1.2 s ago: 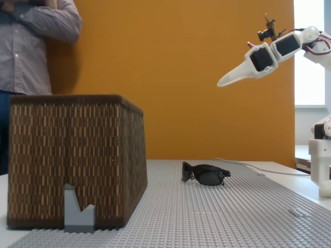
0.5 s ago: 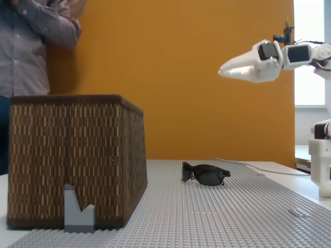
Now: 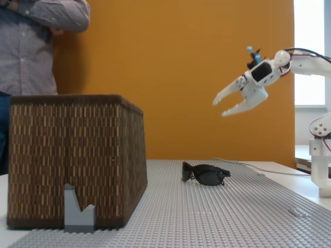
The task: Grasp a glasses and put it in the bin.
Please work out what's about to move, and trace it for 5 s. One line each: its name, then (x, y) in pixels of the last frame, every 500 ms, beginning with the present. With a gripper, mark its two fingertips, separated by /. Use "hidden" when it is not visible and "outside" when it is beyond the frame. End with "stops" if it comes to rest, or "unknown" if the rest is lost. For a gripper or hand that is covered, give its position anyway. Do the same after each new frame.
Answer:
black sunglasses: (205, 174) (205, 174) (205, 174) (200, 164) (189, 138) (160, 90) (134, 95) (132, 106) hidden hidden hidden
gripper: (219, 115)/(214, 107) (219, 162)/(205, 152) (202, 171)/(189, 161) (195, 175)/(194, 174) (185, 118)/(185, 118) (152, 71)/(152, 71) (129, 78)/(129, 78) (117, 103)/(117, 103) (109, 144)/(100, 132) (123, 78)/(117, 60) outside

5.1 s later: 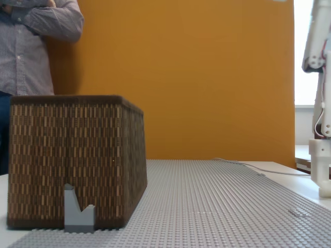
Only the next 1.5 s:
gripper: outside outside (218, 55)/(219, 38) (212, 74)/(211, 58)

